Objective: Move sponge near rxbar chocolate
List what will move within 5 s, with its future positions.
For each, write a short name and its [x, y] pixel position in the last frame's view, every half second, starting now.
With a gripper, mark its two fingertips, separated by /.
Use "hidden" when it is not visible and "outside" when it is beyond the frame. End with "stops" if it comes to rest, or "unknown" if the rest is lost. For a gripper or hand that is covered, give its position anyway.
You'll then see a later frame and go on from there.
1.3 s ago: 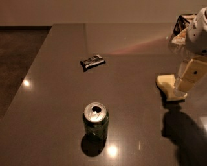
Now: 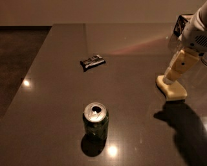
yellow sponge: [171, 88] [171, 88] [171, 88] [171, 88] [171, 88] [166, 84] [151, 83] [129, 78] [110, 72] [97, 65] [97, 56]
robot gripper: [167, 82]/[167, 75] [166, 88]/[169, 77] [166, 94]/[171, 79] [165, 97]/[173, 80] [166, 100]/[174, 83] [165, 97]/[169, 86] [154, 95]/[157, 85] [132, 89]/[135, 80] [113, 82]/[115, 74] [100, 73]/[101, 66] [99, 64]/[101, 58]

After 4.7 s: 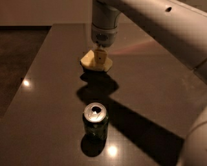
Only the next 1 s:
yellow sponge: [96, 62] [98, 55] [99, 52]
robot gripper: [99, 70]/[100, 63] [100, 63]/[101, 57] [102, 60]/[103, 54]

